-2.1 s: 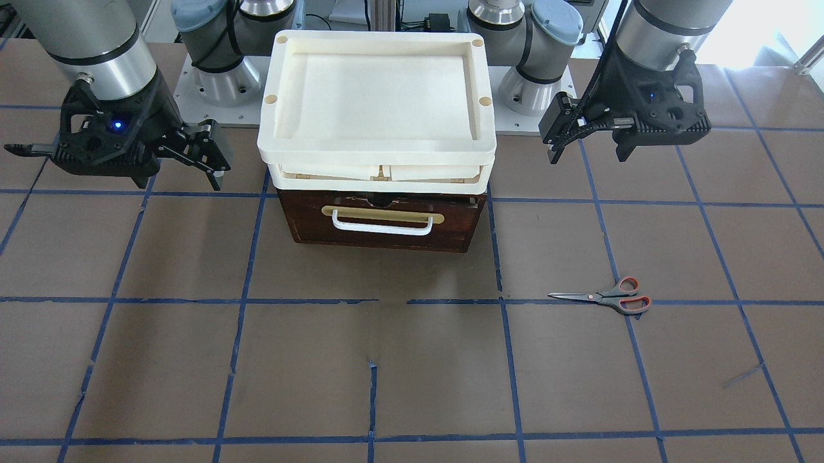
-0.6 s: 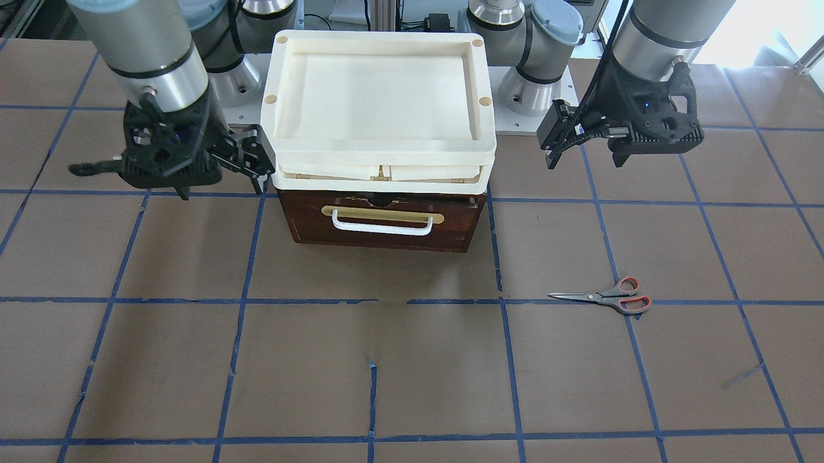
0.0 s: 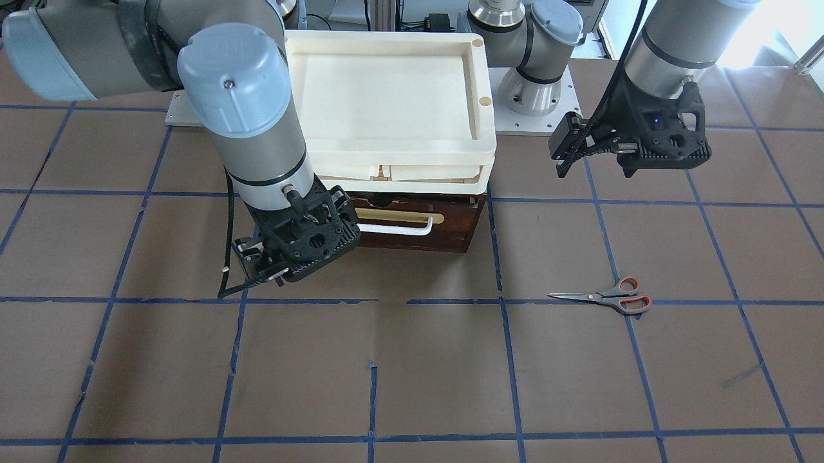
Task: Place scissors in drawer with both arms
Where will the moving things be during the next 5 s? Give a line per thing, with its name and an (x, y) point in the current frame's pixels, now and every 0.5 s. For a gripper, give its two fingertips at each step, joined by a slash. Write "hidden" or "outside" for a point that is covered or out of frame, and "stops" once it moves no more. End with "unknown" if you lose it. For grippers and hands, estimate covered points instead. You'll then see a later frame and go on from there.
robot's left gripper: (622, 174)/(561, 174) (650, 203)/(593, 196) (662, 243)/(610, 222) (663, 269)/(618, 241) (658, 280)/(618, 247) (648, 287)/(615, 249) (648, 298)/(618, 258) (646, 304)/(618, 263) (630, 308)/(610, 266) (618, 311)/(602, 270) (610, 313)/(598, 272)
robot's right gripper: (337, 246)/(281, 277) (349, 235)/(311, 280) (355, 229)/(329, 276) (353, 222)/(331, 268) (354, 217)/(333, 263) (354, 214)/(334, 260) (353, 215)/(335, 261) (352, 219)/(336, 266) (353, 223)/(336, 270) (353, 233)/(336, 279) (356, 252)/(339, 301)

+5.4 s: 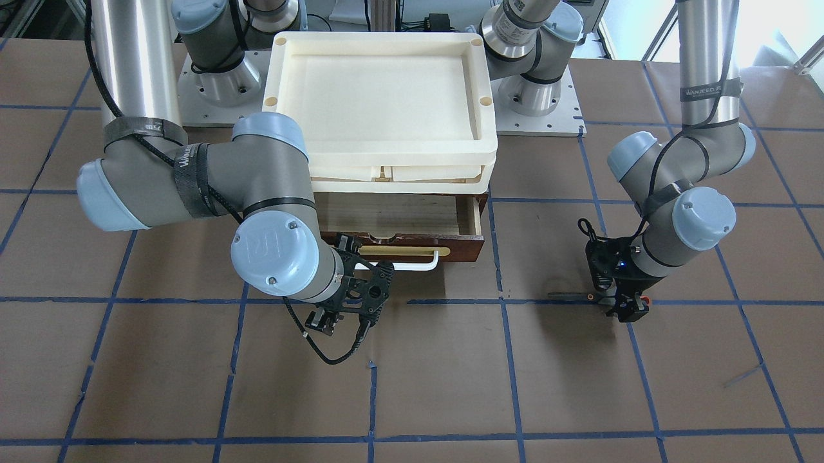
orange-handled scissors: (610, 297) (611, 297) (611, 297) (618, 297) (627, 297) (634, 296) (639, 295) (638, 290) (591, 284) (537, 278) (481, 269)
wooden drawer with white handle: (385, 223) (386, 230) (386, 237) (387, 244) (388, 249) (388, 254) stops
robot's left gripper: (608, 314)/(598, 274) (603, 314)/(593, 277) (600, 306)/(596, 291) (606, 307)/(602, 293) (621, 308)/(616, 294) (630, 306)/(623, 292) (627, 305)/(620, 291) (624, 300)/(617, 285) (605, 300)/(595, 284) (554, 299)/(542, 283) (464, 275)/(454, 260)
robot's right gripper: (356, 263)/(339, 313) (358, 283)/(341, 334) (357, 299)/(339, 351) (356, 313)/(337, 366) (358, 323)/(338, 377) (360, 333)/(339, 388) (360, 340)/(340, 395) (357, 336)/(334, 394) (325, 324)/(294, 386) (253, 267)/(202, 321) (211, 230)/(141, 260)

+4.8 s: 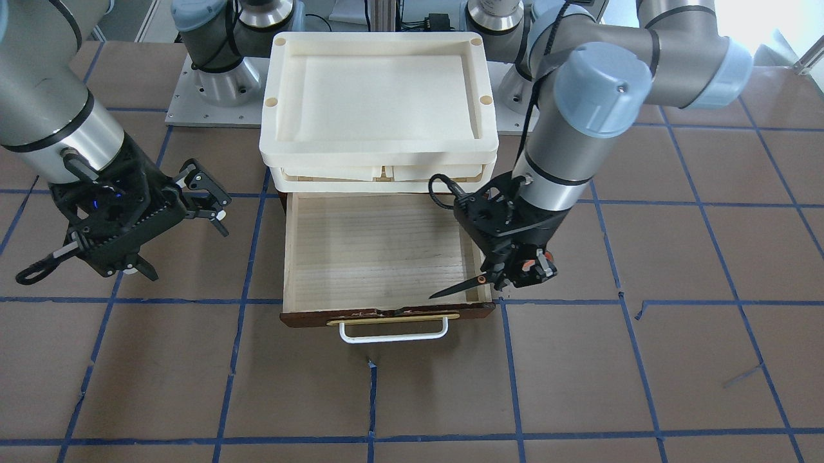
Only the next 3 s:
orange-handled scissors: (502, 274) (444, 261) (425, 259) (411, 259) (411, 267) (411, 276) (411, 283)
robot's left gripper: (499, 286)/(487, 271) (433, 269)/(425, 254) (410, 271)/(404, 256) (401, 268)/(396, 252) (400, 270)/(394, 250) (421, 269)/(401, 223) (497, 256)/(459, 209)
robot's right gripper: (225, 236)/(161, 277) (201, 218)/(129, 233) (203, 211)/(132, 216) (202, 208)/(132, 208) stops

